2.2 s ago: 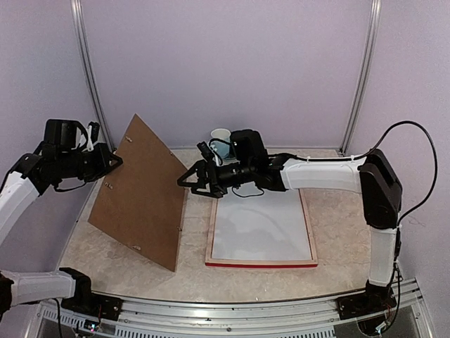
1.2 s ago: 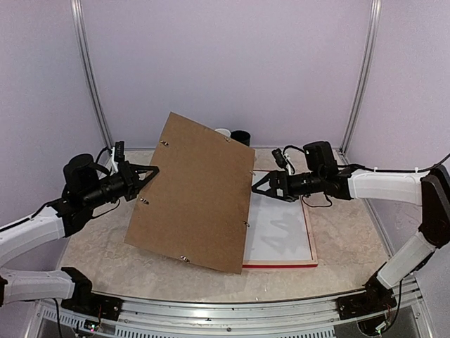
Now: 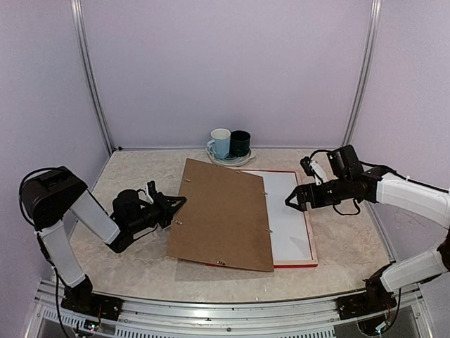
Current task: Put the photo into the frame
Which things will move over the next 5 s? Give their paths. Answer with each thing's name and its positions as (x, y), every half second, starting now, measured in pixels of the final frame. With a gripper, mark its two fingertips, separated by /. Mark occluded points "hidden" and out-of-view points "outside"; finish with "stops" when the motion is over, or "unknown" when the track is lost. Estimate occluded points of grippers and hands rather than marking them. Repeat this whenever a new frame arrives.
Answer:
brown backing board: (221, 215) (223, 220) (222, 224) stops
robot's left gripper: (185, 200)/(185, 199) (186, 206)/(186, 205) (184, 214)/(184, 212) stops
robot's right gripper: (287, 202)/(306, 199) (290, 213)/(312, 207) (280, 216)/(302, 205) (271, 227)/(292, 212) (269, 233)/(289, 216) (265, 236)/(284, 218) (265, 213)/(287, 197) (269, 200)/(291, 187) (264, 196)/(286, 183) (263, 191)/(285, 179) (260, 191)/(282, 179)

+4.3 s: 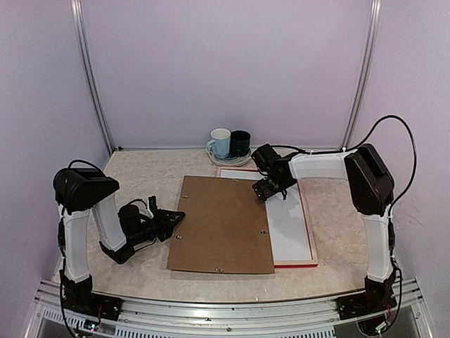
brown backing board: (221, 225) (221, 225) (221, 225) (223, 223) (225, 220) (229, 219) (236, 216) (244, 212) (250, 213) (255, 213) (254, 215)
robot's left gripper: (183, 218)/(184, 215) (183, 218)/(184, 215) (183, 218)/(184, 215) (186, 213)/(186, 212) (188, 207)/(188, 207) (192, 207)/(192, 206) (199, 203)/(199, 203) (207, 201)/(207, 201) (215, 202)/(215, 202) (220, 204)/(220, 203) (222, 209)/(223, 204)
robot's right gripper: (263, 194)/(285, 182) (261, 191)/(283, 180) (263, 186)/(286, 176) (298, 193)/(322, 189) (300, 200)/(324, 199) (303, 197)/(322, 204) (298, 195)/(315, 203) (295, 194)/(311, 204) stops

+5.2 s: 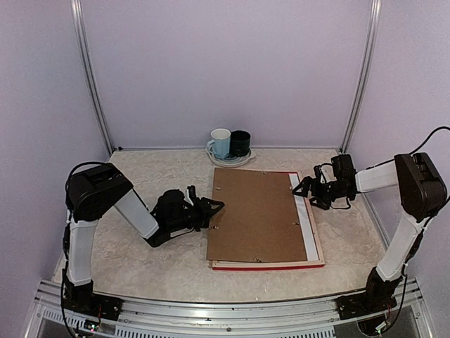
brown backing board: (254, 216) (256, 215) (264, 216) stops
robot's left gripper: (220, 212)/(223, 205) (224, 210)/(231, 203) (229, 215)/(238, 208) (230, 214)/(240, 207) (228, 213)/(242, 206) (224, 210)/(241, 203) (219, 204)/(237, 196) (211, 200)/(230, 194) (208, 209)/(227, 204) (210, 207)/(229, 205) (212, 208)/(227, 208)
robot's right gripper: (293, 192)/(308, 202) (292, 193)/(308, 203) (292, 193)/(307, 203) (291, 193)/(307, 202) (291, 193)/(307, 202) (290, 193)/(306, 202) (290, 193)/(306, 202) (290, 193)/(306, 203) (292, 195)/(307, 203) (292, 196)/(307, 200) (291, 201)/(307, 201)

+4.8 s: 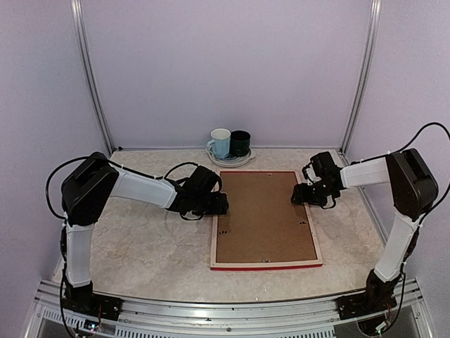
brown backing board: (262, 218) (262, 218) (259, 225) (255, 232) stops
red-edged wooden picture frame: (262, 219) (262, 219) (259, 226) (255, 234) stops
robot's left gripper: (211, 208)/(228, 207) (213, 209)/(227, 209) (209, 219)/(223, 220) (197, 225)/(214, 227) (197, 184)/(216, 184) (197, 190)/(215, 191) (203, 189)/(222, 192) (204, 190)/(222, 193) (204, 183)/(223, 187) (240, 207)/(259, 217) (249, 231)/(265, 244)
robot's right gripper: (292, 200)/(308, 201) (290, 201)/(307, 201) (289, 206)/(304, 205) (289, 215)/(307, 212) (282, 187)/(306, 183) (282, 187)/(305, 183) (280, 185)/(303, 181) (280, 186)/(303, 181) (284, 182)/(308, 178) (294, 200)/(318, 194) (296, 195)/(320, 189)

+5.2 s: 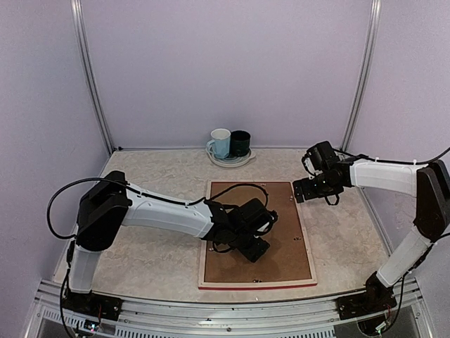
robot's left gripper: (249, 239)/(263, 253) (250, 238)/(264, 252) (256, 216)/(273, 229) (252, 212)/(268, 223) (252, 212)/(267, 223) (252, 213)/(268, 223) (252, 213)/(269, 221) (252, 203)/(270, 211) (265, 193)/(282, 199) (258, 196)/(274, 200) (258, 196)/(274, 200)
robot's right gripper: (295, 195)/(320, 189) (294, 197)/(318, 191) (287, 192)/(311, 187) (287, 191)/(310, 186) (290, 193)/(310, 188) (295, 196)/(312, 192) (294, 197)/(307, 194) (295, 198)/(304, 196) (293, 199)/(302, 198) stops

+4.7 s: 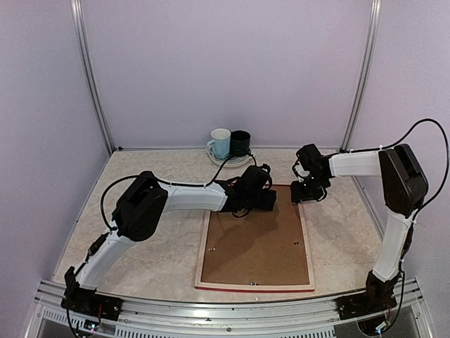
brown backing board: (254, 235) (254, 235) (252, 235) (249, 235) stops
red-edged wooden picture frame: (254, 237) (254, 237) (252, 237) (249, 237) stops
robot's left gripper: (258, 196)/(274, 200) (258, 196)/(274, 200) (257, 196)/(273, 199) (245, 197)/(262, 198) (243, 194)/(259, 196) (250, 192)/(267, 193) (250, 193)/(265, 194) (249, 193)/(264, 193) (245, 191)/(260, 191) stops
robot's right gripper: (292, 200)/(304, 198) (292, 202)/(302, 201) (295, 201)/(302, 201) (283, 198)/(290, 197) (271, 194)/(282, 192) (270, 193)/(281, 191) (276, 194)/(287, 192) (278, 196)/(288, 192) (280, 197)/(291, 193) (283, 192)/(294, 187) (281, 199)/(292, 194)

